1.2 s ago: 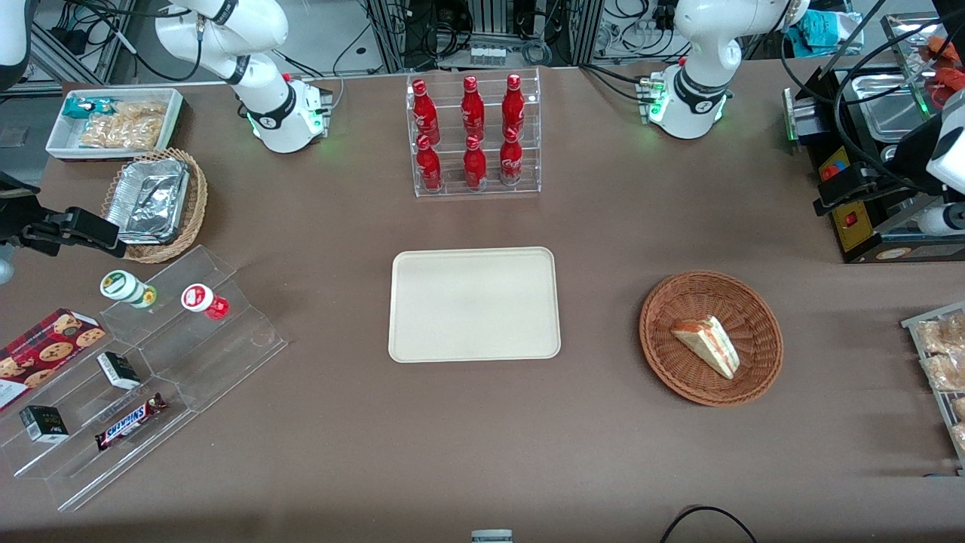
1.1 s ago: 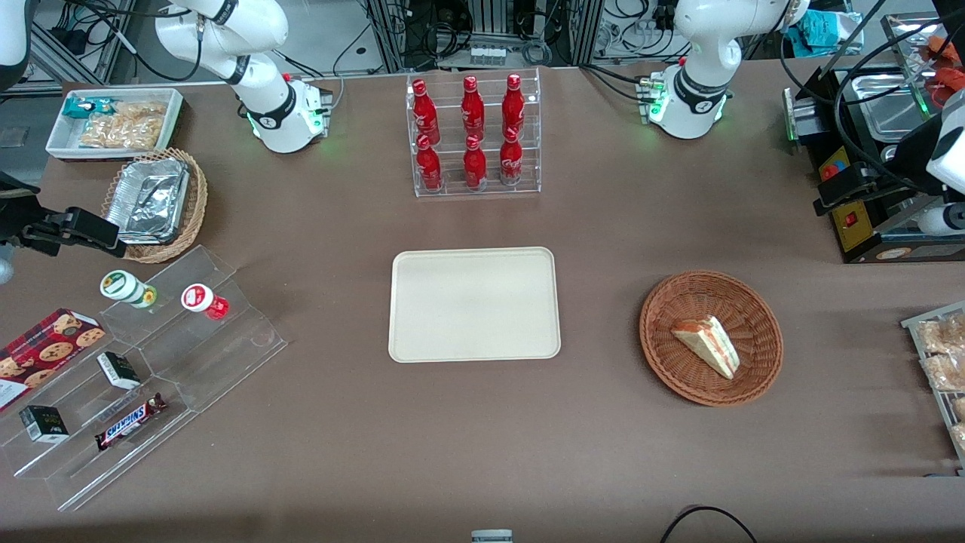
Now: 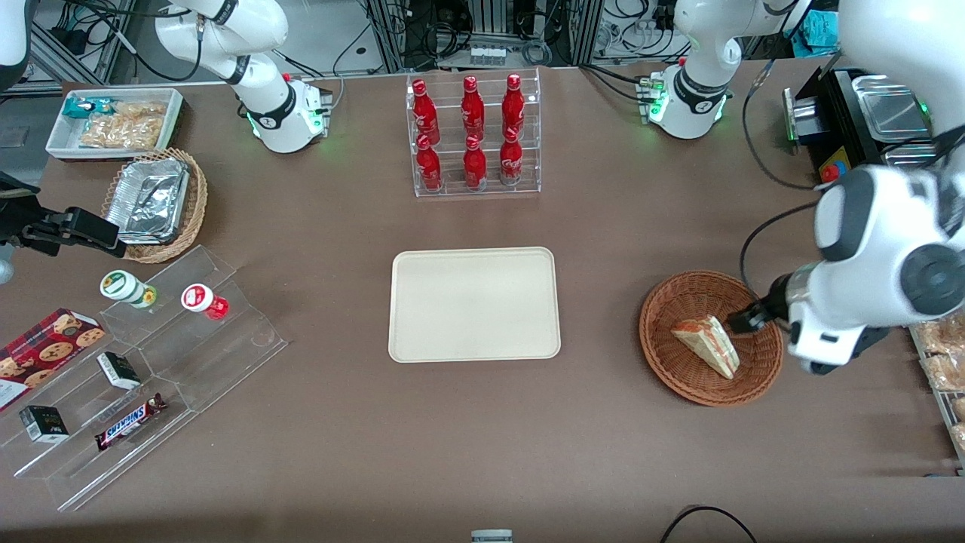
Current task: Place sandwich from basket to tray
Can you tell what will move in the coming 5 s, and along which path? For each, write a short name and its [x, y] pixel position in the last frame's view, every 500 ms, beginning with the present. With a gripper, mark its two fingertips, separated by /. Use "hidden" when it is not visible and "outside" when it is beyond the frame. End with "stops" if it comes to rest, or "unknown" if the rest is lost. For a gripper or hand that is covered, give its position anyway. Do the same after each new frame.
wedge sandwich: [709, 345] [709, 345] [709, 345] [704, 340] [643, 334] [553, 323] [481, 310] [478, 307] stops
gripper: [733, 317]/[774, 291] [709, 349]/[742, 319] [692, 351]/[719, 321] [698, 341]/[710, 328] [640, 316]/[648, 311] [519, 294]/[528, 292] [476, 291]/[484, 291] [465, 292]/[490, 292] [502, 307]/[547, 300] [617, 306]/[667, 300] [736, 237]/[795, 231]

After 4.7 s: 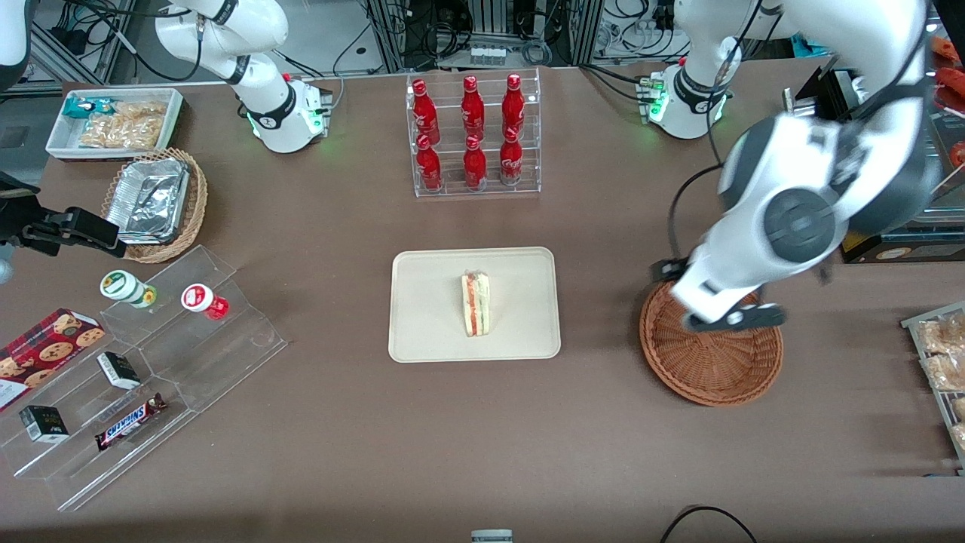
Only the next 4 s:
gripper: [669, 275]/[723, 270] [759, 221]/[821, 213] [769, 227]/[832, 219] [782, 214]/[846, 208] [781, 212]/[842, 207] [778, 204]/[840, 203] [781, 205]/[843, 204] [795, 207]/[860, 204] [801, 208]/[866, 204]

